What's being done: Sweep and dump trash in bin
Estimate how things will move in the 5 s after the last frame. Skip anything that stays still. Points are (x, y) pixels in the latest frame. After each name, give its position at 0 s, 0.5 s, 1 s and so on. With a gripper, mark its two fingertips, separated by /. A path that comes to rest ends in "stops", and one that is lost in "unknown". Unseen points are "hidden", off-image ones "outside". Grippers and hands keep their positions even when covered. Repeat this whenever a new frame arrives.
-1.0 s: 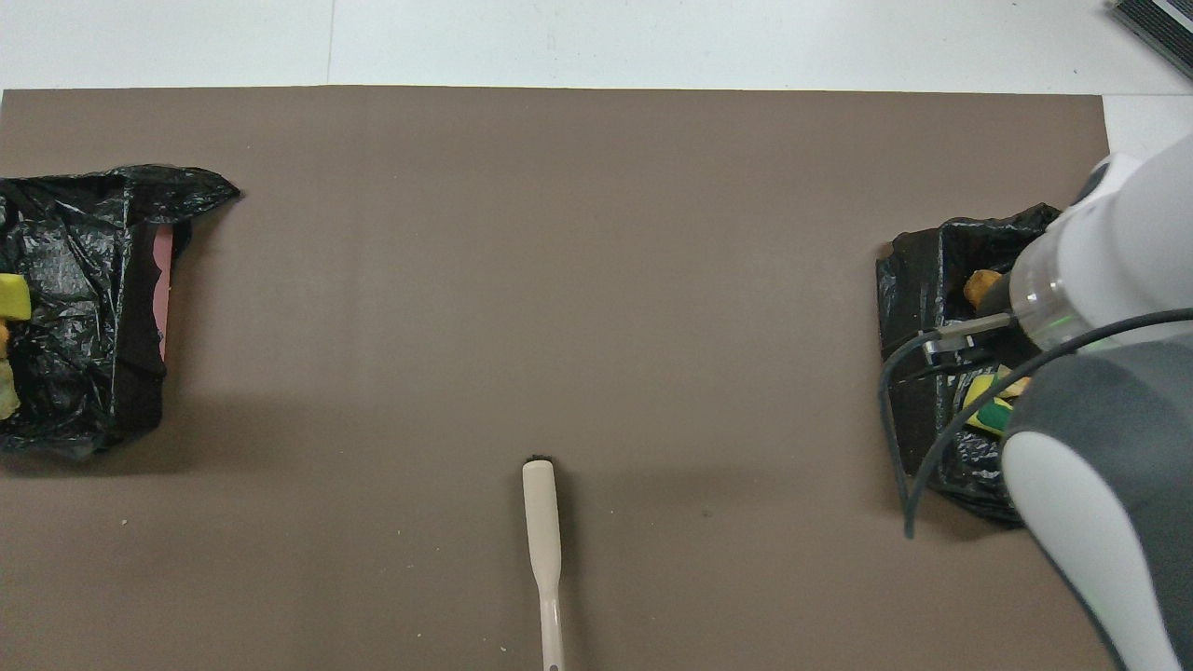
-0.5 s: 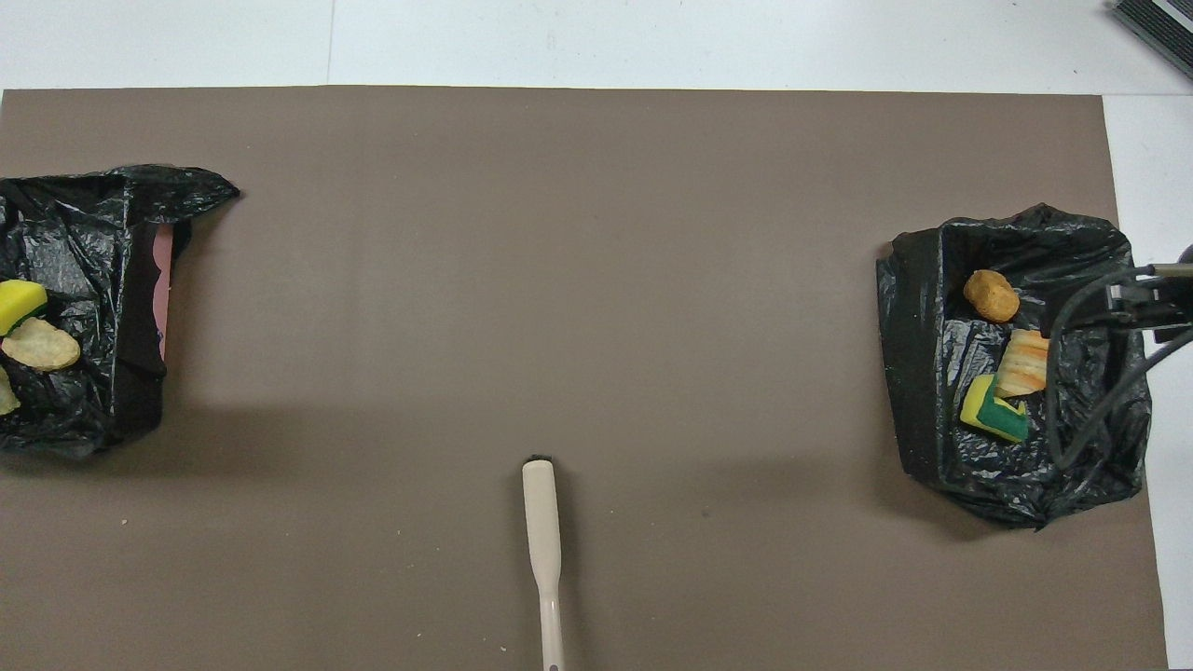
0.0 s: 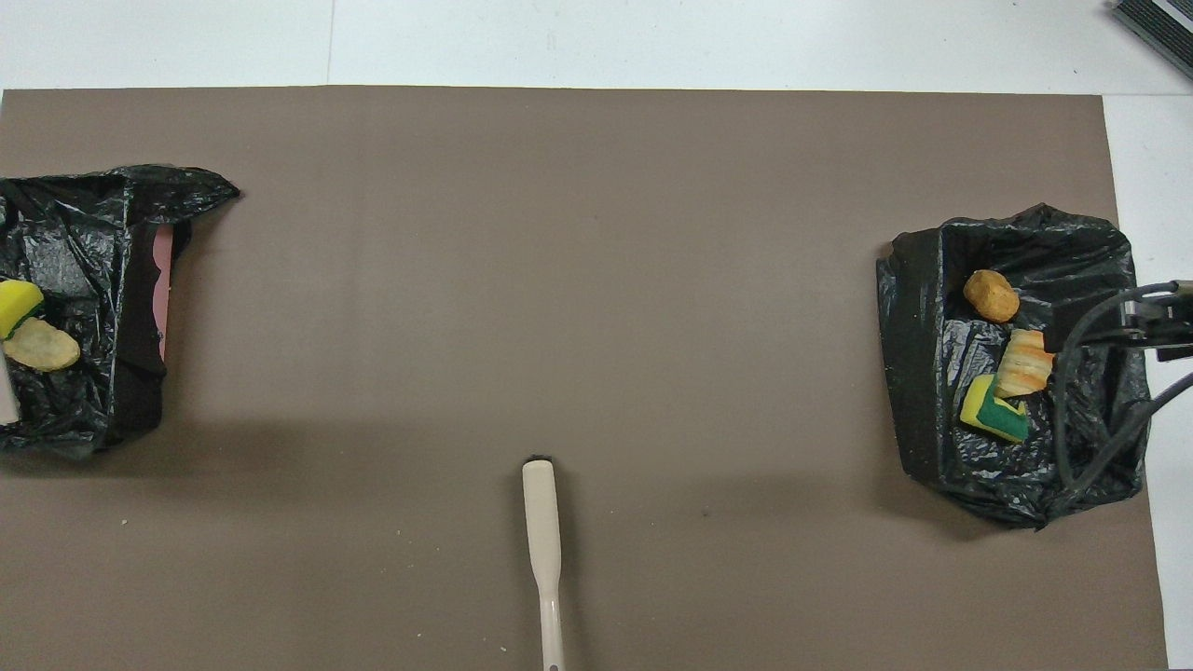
beige dustpan: (2, 388) (96, 275) (271, 226) (414, 207) (486, 214) (521, 233) (538, 245) stops
robot's left gripper: outside outside (202, 329)/(176, 317) (404, 310)/(380, 307) (495, 310)/(472, 310) (540, 334)/(517, 334) (547, 335)/(519, 336) (524, 328)/(454, 327) (348, 299)/(261, 287) (182, 317)/(74, 308) (101, 342)/outside
robot's right gripper: (1158, 349)/(1052, 341) (1151, 357)/(1043, 353) (1162, 347)/(1053, 342) (1177, 335)/(1067, 329) (1181, 310)/(1071, 298) (1174, 311)/(1064, 297) (1171, 313)/(1061, 299) (1170, 314)/(1060, 300) (1168, 314)/(1058, 300) (1167, 314)/(1057, 300) (1168, 328)/(1057, 314)

